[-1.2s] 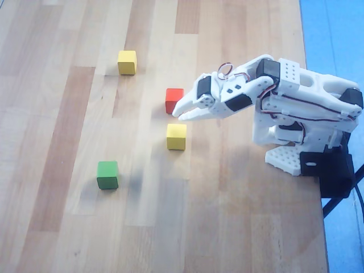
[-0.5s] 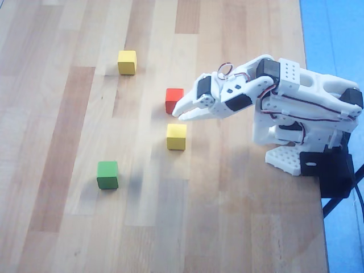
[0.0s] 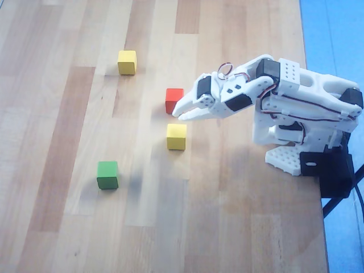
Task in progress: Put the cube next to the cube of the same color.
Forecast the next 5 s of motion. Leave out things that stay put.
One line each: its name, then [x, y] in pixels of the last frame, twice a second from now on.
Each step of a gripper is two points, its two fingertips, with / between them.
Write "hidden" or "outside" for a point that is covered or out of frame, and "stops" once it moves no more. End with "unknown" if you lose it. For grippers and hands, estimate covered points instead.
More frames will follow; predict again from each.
yellow cube: [176, 137] [176, 137] [176, 137] [176, 137] [176, 137] [176, 137] [176, 137] [168, 124] [158, 108] [148, 75] [135, 69]
white robot gripper: [174, 115]/[180, 119] [174, 115]/[180, 119] [174, 115]/[180, 119] [178, 107]/[184, 111] [181, 101]/[191, 102] [164, 115]/[189, 116] [158, 128]/[196, 128] [151, 119]/[186, 122] [144, 106]/[171, 110] [135, 75]/[160, 76] [122, 67]/[147, 68]

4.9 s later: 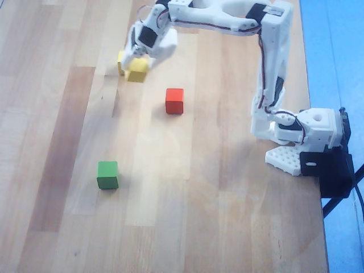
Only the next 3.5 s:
yellow cube: [136, 70] [127, 63] [131, 75] [127, 76] stops
white robot gripper: [123, 69]/[149, 69] [115, 61]/[140, 63] [119, 73]/[142, 75] [113, 71]/[138, 75] [109, 47]/[142, 59] [114, 35]/[147, 52] [149, 86]/[153, 92] [166, 112]/[169, 116]

